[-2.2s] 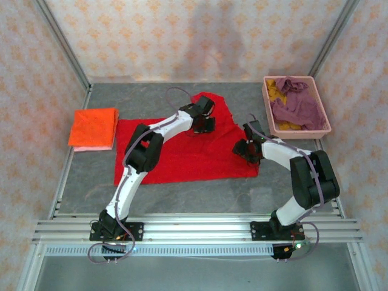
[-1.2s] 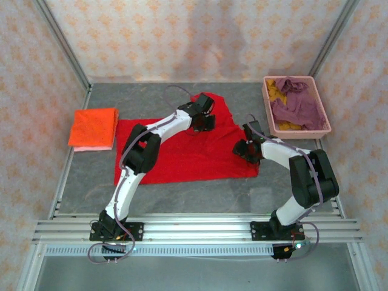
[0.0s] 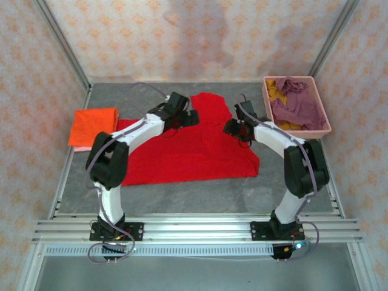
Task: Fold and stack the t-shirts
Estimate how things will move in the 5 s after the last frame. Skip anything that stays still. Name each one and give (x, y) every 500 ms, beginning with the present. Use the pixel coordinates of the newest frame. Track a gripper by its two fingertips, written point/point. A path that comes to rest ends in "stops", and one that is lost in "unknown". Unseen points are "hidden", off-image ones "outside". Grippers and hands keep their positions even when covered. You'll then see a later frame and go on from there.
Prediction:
red t-shirt: (187, 145) (190, 147) (196, 150) (201, 153) stops
robot's left gripper: (174, 122)/(194, 118) (142, 143)/(161, 136) (152, 155)/(171, 148) (148, 155)/(168, 147) (127, 134)/(141, 126) (130, 129)/(137, 125) (130, 126)/(136, 122) (129, 126)/(137, 121) (127, 125)/(133, 121) (128, 128)/(133, 124) (128, 129)/(133, 126)
robot's right gripper: (228, 130)/(238, 135) (221, 129)/(229, 132) (238, 140)/(245, 144) (241, 141)/(250, 145) (228, 127)/(241, 131) (225, 120)/(237, 124) (223, 122)/(235, 126) stops

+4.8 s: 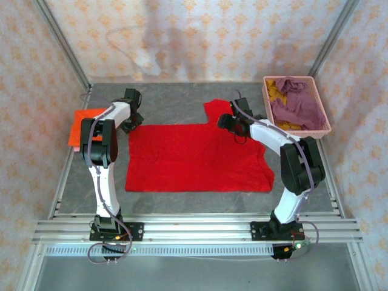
robot's left gripper: (128, 129)/(134, 125) (130, 127)/(130, 127) (131, 127)/(131, 127) (132, 128)/(132, 128) (132, 128)/(132, 128) (132, 128)/(132, 128) (132, 128)/(132, 128) (133, 127)/(133, 127) (130, 121)/(130, 121) (130, 125)/(130, 125) (129, 129)/(129, 129)
robot's right gripper: (222, 123)/(234, 128) (222, 123)/(234, 128) (218, 107)/(230, 111) (221, 92)/(232, 95) (217, 101)/(228, 101) (218, 104)/(226, 103) (221, 102)/(222, 102) (222, 103)/(222, 103) (227, 100)/(227, 100) (231, 108)/(231, 108) (240, 119)/(240, 119)

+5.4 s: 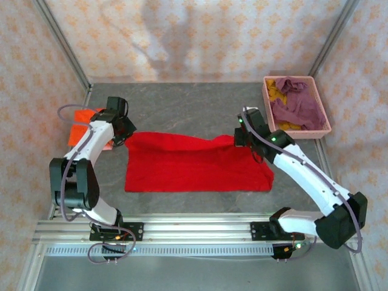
red t-shirt: (199, 163) (200, 167) (200, 170) stops
robot's left gripper: (127, 134)/(127, 134) (126, 147)/(126, 147) (126, 161)/(126, 161) (126, 169)/(126, 169) (127, 177)/(127, 177) (126, 172)/(126, 172) (125, 159)/(125, 159) (123, 172)/(130, 167) (130, 158)/(145, 148) (146, 164)/(150, 162) (143, 172)/(147, 169)
robot's right gripper: (243, 133)/(243, 133) (248, 146)/(248, 146) (249, 154)/(249, 154) (249, 160)/(249, 160) (246, 164)/(246, 164) (249, 166)/(249, 166) (251, 174)/(251, 174) (240, 173)/(251, 174) (237, 169)/(250, 170) (243, 176)/(250, 178) (243, 176)/(243, 176)

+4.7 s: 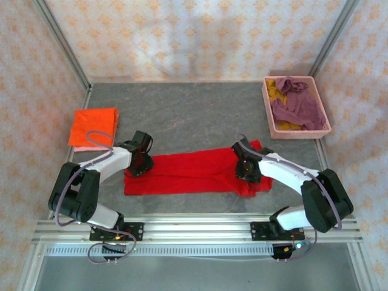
red t-shirt: (201, 172) (201, 172) (201, 172) (200, 172) (200, 172) (198, 166) (190, 151) (186, 146) (184, 143) (187, 138) (189, 135)
robot's left gripper: (144, 170)/(148, 168) (143, 171)/(147, 169) (143, 171)/(147, 169) (141, 172)/(148, 168) (140, 162)/(150, 155) (142, 170)/(149, 165) (143, 170)/(150, 165) (138, 157)/(147, 151) (134, 164)/(143, 159) (146, 166)/(155, 162) (158, 169)/(167, 165)
robot's right gripper: (241, 175)/(248, 177) (243, 172)/(243, 172) (232, 158)/(232, 158) (222, 157)/(234, 154) (234, 166)/(243, 169) (237, 162)/(244, 166) (225, 129)/(232, 132) (219, 117)/(229, 121) (222, 121)/(231, 126) (214, 113)/(222, 117) (207, 100)/(216, 104)

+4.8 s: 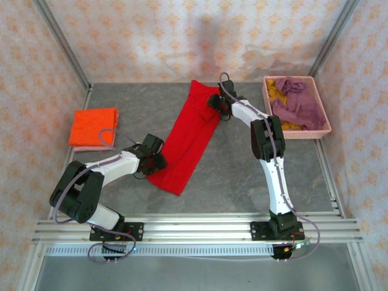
red t-shirt: (189, 135) (190, 135) (192, 135) (199, 136) (207, 136) stops
robot's left gripper: (155, 168)/(163, 164) (152, 163)/(161, 159) (141, 159)/(151, 155) (142, 161)/(155, 156) (155, 165)/(171, 160) (161, 162)/(177, 158) (161, 162)/(177, 157) (167, 165)/(182, 160) (177, 172)/(191, 168) (184, 187)/(194, 185) (188, 188)/(196, 186)
robot's right gripper: (210, 103)/(218, 108) (210, 107)/(220, 112) (195, 148)/(206, 151) (187, 159)/(193, 160) (215, 158)/(223, 161) (208, 163)/(216, 164) (224, 165)/(227, 165) (223, 163)/(235, 167) (226, 180)/(234, 185) (223, 185)/(228, 187) (224, 185)/(228, 187)

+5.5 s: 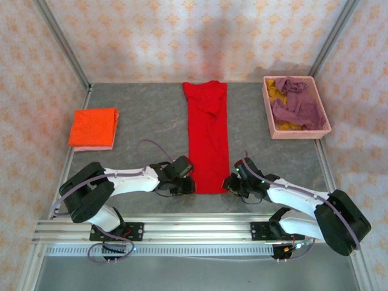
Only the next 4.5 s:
red t-shirt: (207, 136) (208, 138) (208, 134) (208, 126) (208, 121) (208, 119) (208, 119) (208, 118) (208, 117) (210, 131)
robot's left gripper: (191, 190)/(194, 190) (193, 190)/(193, 190) (189, 187)/(189, 187) (187, 155)/(187, 155) (195, 133)/(195, 133) (193, 127)/(193, 127) (184, 132)/(202, 126) (165, 136)/(184, 128) (164, 144)/(183, 136) (168, 139)/(187, 131)
robot's right gripper: (224, 186)/(228, 187) (225, 186)/(225, 186) (226, 185)/(226, 185) (223, 154)/(223, 154) (223, 132)/(223, 132) (222, 124)/(222, 124) (218, 120)/(228, 126) (203, 127)/(212, 130) (200, 119)/(207, 122) (203, 134)/(210, 137)

